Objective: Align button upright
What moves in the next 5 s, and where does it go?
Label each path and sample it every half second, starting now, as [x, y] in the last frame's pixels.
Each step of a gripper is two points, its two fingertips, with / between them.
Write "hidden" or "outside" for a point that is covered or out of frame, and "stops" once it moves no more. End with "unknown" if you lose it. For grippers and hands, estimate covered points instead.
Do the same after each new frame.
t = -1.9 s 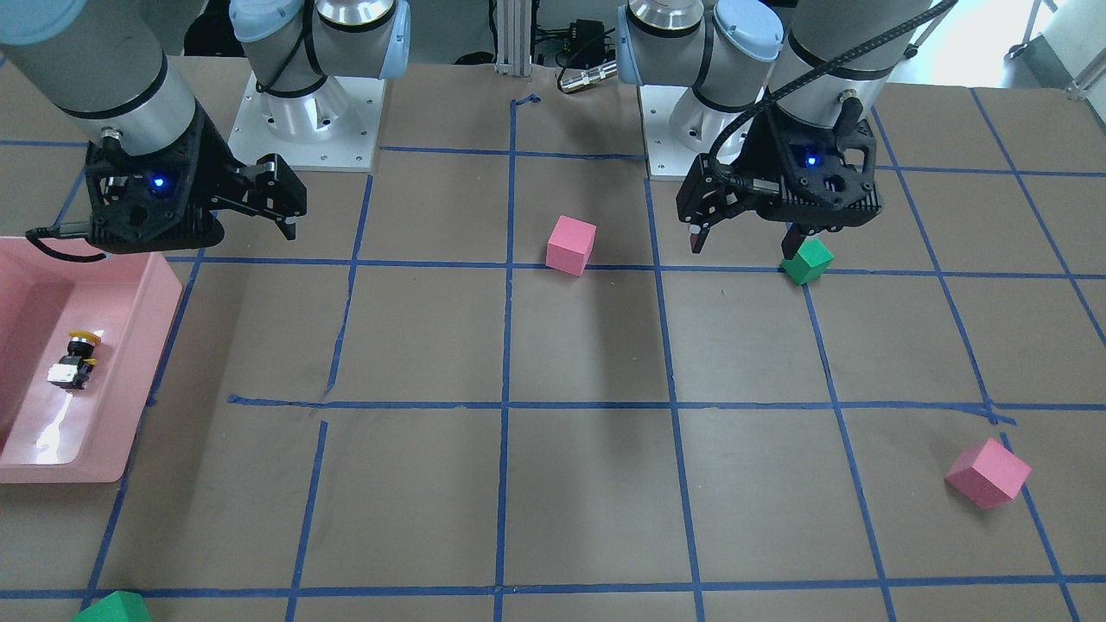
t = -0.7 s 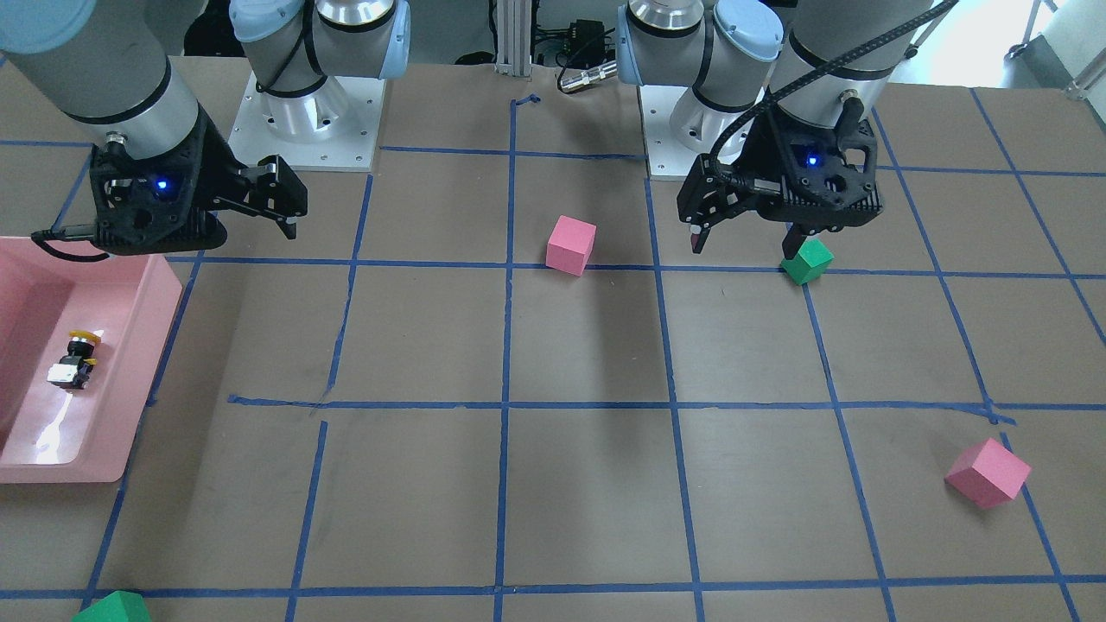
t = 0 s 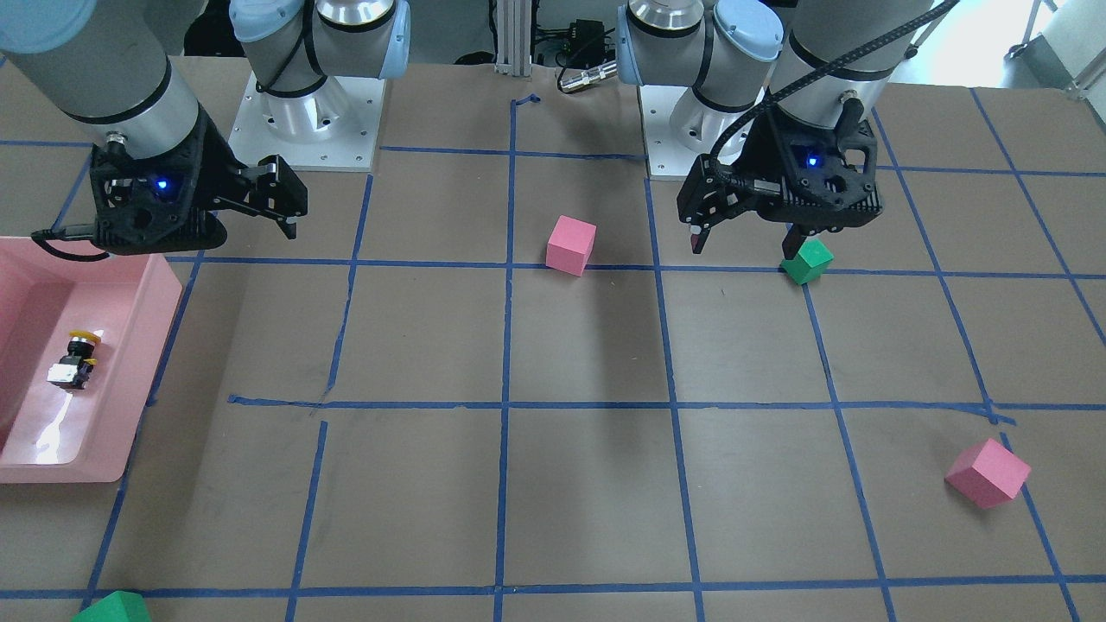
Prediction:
robot's right gripper: [291, 232]/[204, 239] [290, 235]/[202, 242] [225, 250]/[137, 250] [144, 264]/[58, 259] [75, 335]/outside [86, 337]/[12, 328] [98, 345]/[29, 335] [111, 340]/[45, 332] [103, 344]/[36, 338] [110, 343]/[44, 338] [116, 342]/[60, 339]

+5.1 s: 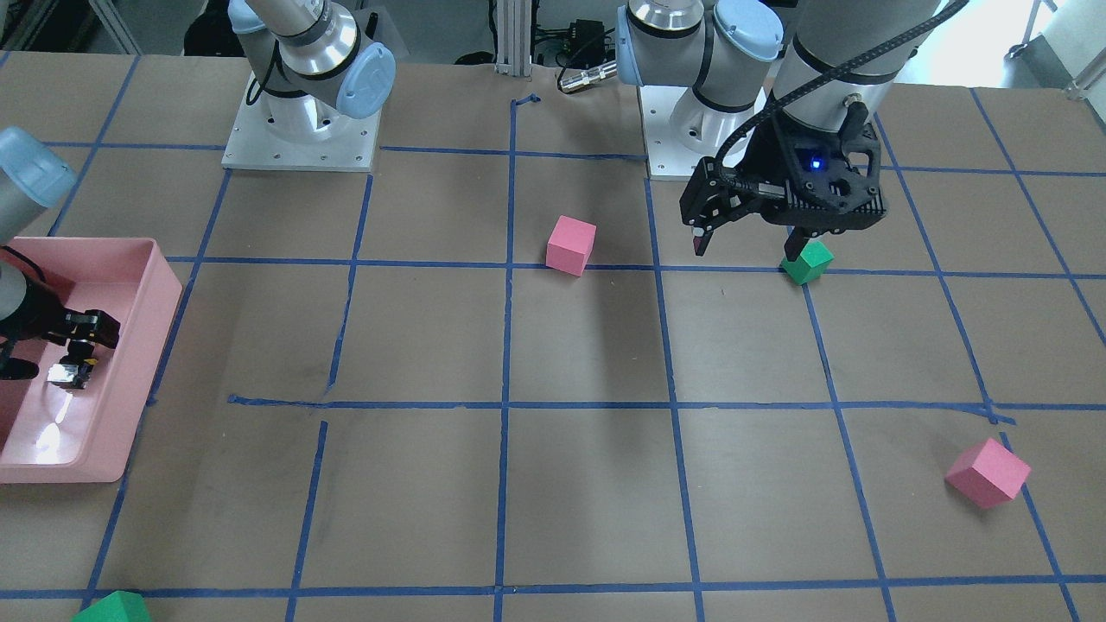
yellow-capped push button: [74, 361] [48, 364] [21, 366] [6, 376] [32, 414] hidden hidden hidden hidden [515, 487] [516, 478]
robot's right gripper: [113, 342]/[66, 340] [98, 344]/[69, 343] [45, 351]/[13, 349] [23, 351]/outside [63, 376]/[24, 377] [230, 416]/[194, 417] [367, 470]/[334, 471] [468, 469]/[438, 469] [525, 459]/[496, 460] [539, 452]/[511, 454] [527, 438]/[499, 442]

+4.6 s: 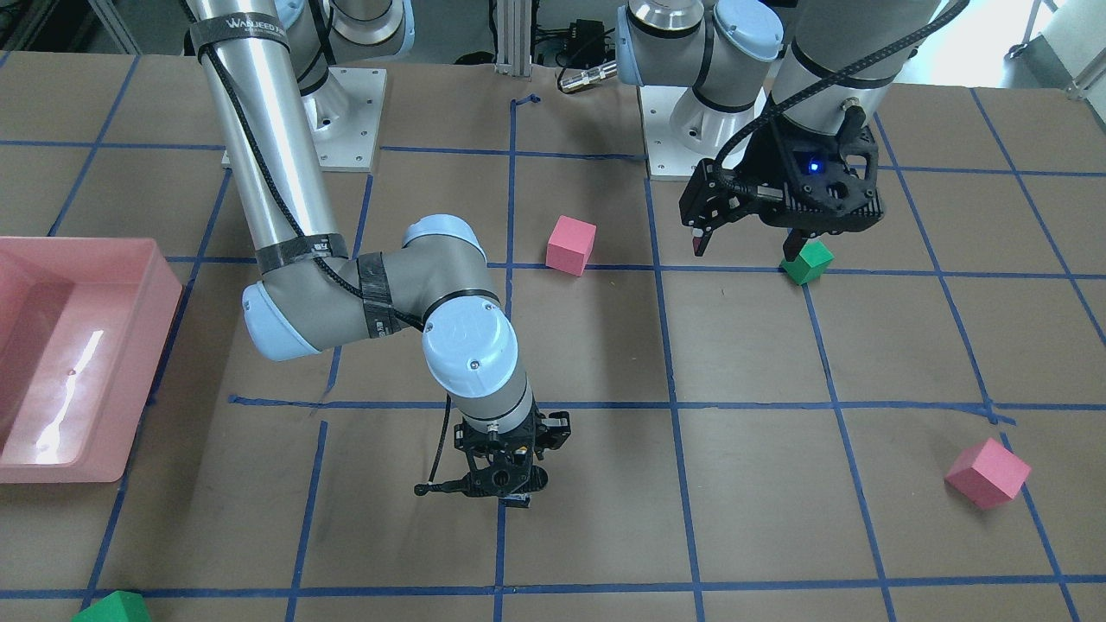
yellow-capped push button: [515, 487] [516, 476] [517, 465] [519, 455] [520, 451] stops
robot's right gripper: [538, 450]/[510, 453] [524, 435]/[496, 439] [524, 428]/[497, 433] [534, 422]/[508, 429] [536, 424]/[510, 434] [535, 421]/[508, 430] [534, 418]/[505, 426] [550, 409]/[494, 425] [529, 393]/[458, 409] [434, 390]/[355, 395] [278, 365]/[188, 358]

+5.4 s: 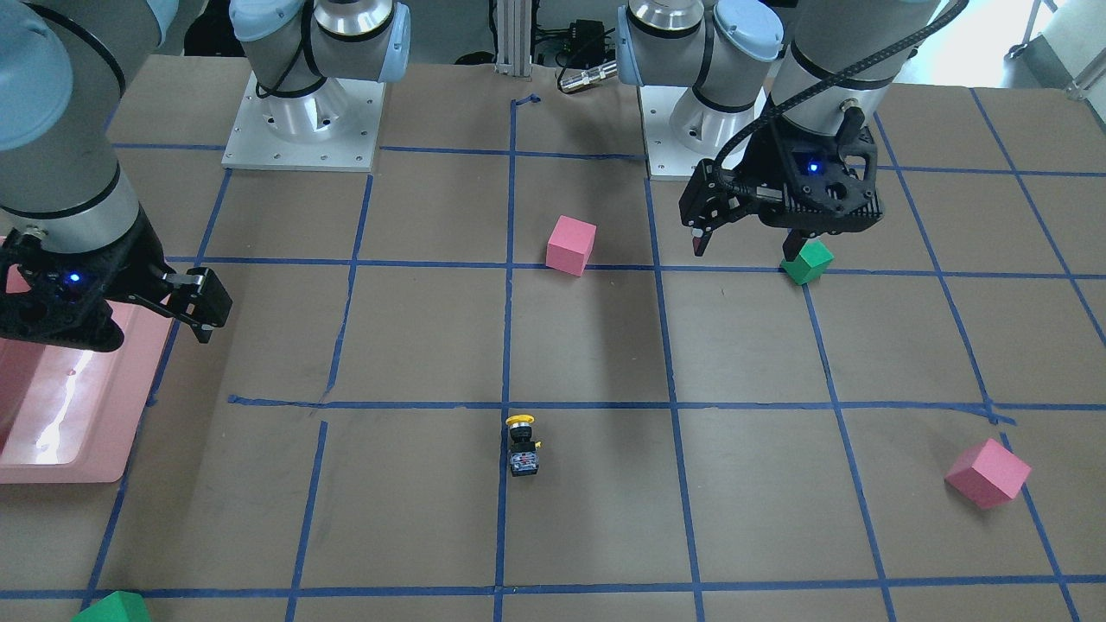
robot's left gripper: [784, 256]/[701, 252] [784, 256]/[701, 252] [784, 256]/[701, 252] [784, 256]/[701, 252] [784, 256]/[701, 252] [763, 274]/[684, 276] [691, 337]/[617, 339] [645, 368]/[576, 369] [592, 374]/[530, 378] [563, 394]/[509, 400] [551, 415]/[499, 419]
robot's right gripper: [207, 335]/[113, 322] [198, 323]/[101, 308] [239, 324]/[146, 324] [245, 303]/[148, 308] [272, 282]/[176, 287] [275, 273]/[180, 277] [281, 263]/[187, 267] [293, 238]/[204, 242] [300, 225]/[213, 229] stops

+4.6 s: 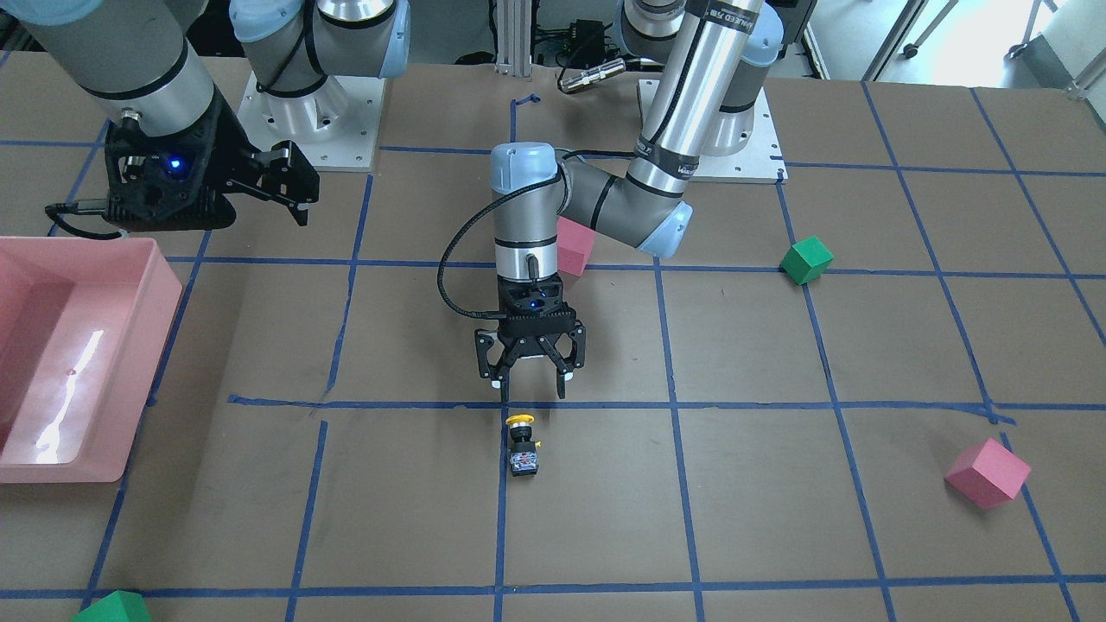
yellow-capped push button: [522, 446] [522, 446] [522, 446] [518, 445] [515, 444] [511, 433] [508, 414] [503, 401] [498, 393] stops
robot's left gripper: [560, 398]/[507, 405] [550, 418]/[497, 421] [545, 426]/[494, 428] [537, 430]/[501, 431] [531, 431]/[503, 431] [520, 427]/[490, 425] [520, 404]/[490, 402] [509, 361]/[480, 365] [506, 363]/[481, 373] [499, 375]/[479, 393] [513, 375]/[496, 394]

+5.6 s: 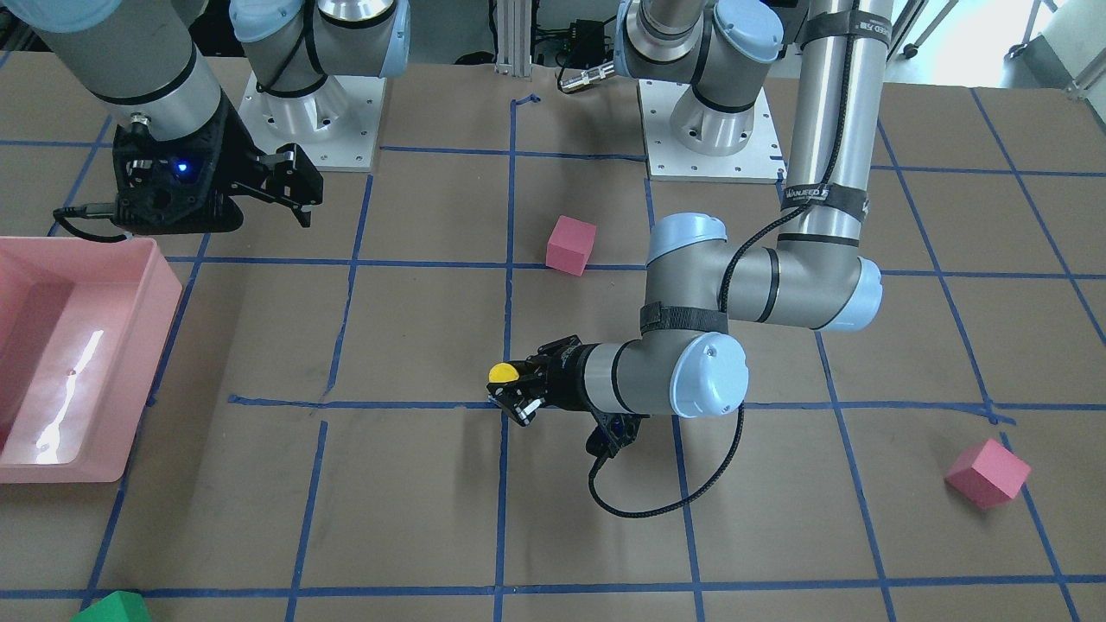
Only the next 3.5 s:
robot's left gripper: [511, 371]/[493, 390] [512, 370]/[495, 389] [525, 360]/[490, 400] [559, 352]/[511, 387] [633, 306]/[567, 317] [739, 265]/[658, 258] [820, 246]/[731, 238] [803, 242]/[715, 233]
robot's right gripper: [306, 221]/[220, 225] [306, 222]/[220, 226] [306, 222]/[219, 226] [305, 223]/[219, 227] [305, 224]/[219, 228] [297, 221]/[209, 225] [292, 220]/[203, 221] [278, 242]/[190, 238]

